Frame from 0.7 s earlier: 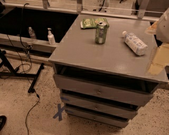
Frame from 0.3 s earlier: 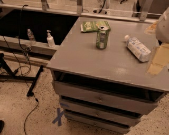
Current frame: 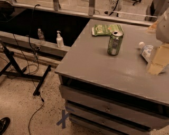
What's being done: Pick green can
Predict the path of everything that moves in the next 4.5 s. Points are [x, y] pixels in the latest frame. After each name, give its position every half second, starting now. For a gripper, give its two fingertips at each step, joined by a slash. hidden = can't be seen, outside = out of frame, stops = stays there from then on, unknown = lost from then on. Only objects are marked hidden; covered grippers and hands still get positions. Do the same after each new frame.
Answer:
green soda can: [115, 43] [115, 43] [115, 43] [115, 43] [115, 43] [115, 43] [115, 43] [115, 42] [115, 38] [116, 36]
robot gripper: [151, 74]/[146, 32] [150, 73]/[145, 28] [144, 66]/[142, 25] [135, 58]/[137, 22] [127, 53]/[134, 23] [121, 50]/[130, 26] [116, 49]/[124, 31] [113, 46]/[120, 34] [113, 41]/[118, 32] [114, 38]/[117, 31]

